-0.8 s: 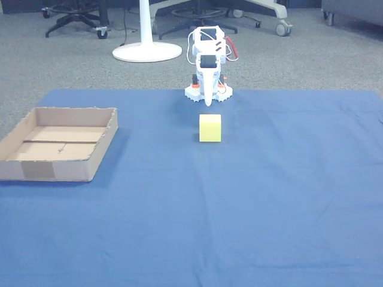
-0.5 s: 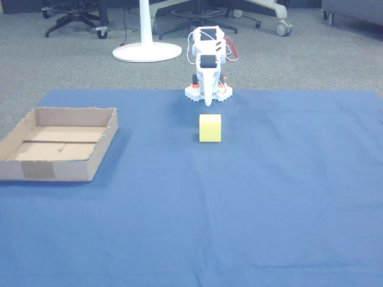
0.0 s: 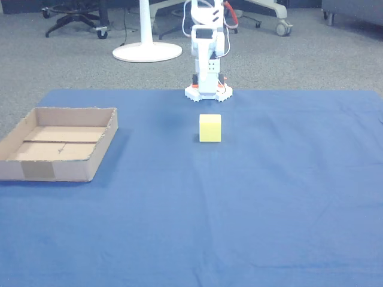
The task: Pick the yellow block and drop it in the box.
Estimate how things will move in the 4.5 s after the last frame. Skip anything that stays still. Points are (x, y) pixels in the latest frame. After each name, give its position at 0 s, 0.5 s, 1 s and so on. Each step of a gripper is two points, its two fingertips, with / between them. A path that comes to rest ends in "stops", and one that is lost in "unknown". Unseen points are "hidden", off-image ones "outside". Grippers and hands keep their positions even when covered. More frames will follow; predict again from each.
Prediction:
yellow block: (210, 128) (196, 106) (181, 83) (167, 61) (92, 106) (49, 138) (41, 147) stops
white robot gripper: (203, 81)/(203, 80) (190, 73)/(192, 73) (176, 64)/(182, 66) (163, 56)/(171, 59) (84, 103)/(98, 104) (80, 77)/(92, 85) (163, 77)/(167, 81) (207, 98)/(207, 97) (209, 102)/(209, 101) (211, 106)/(211, 104)

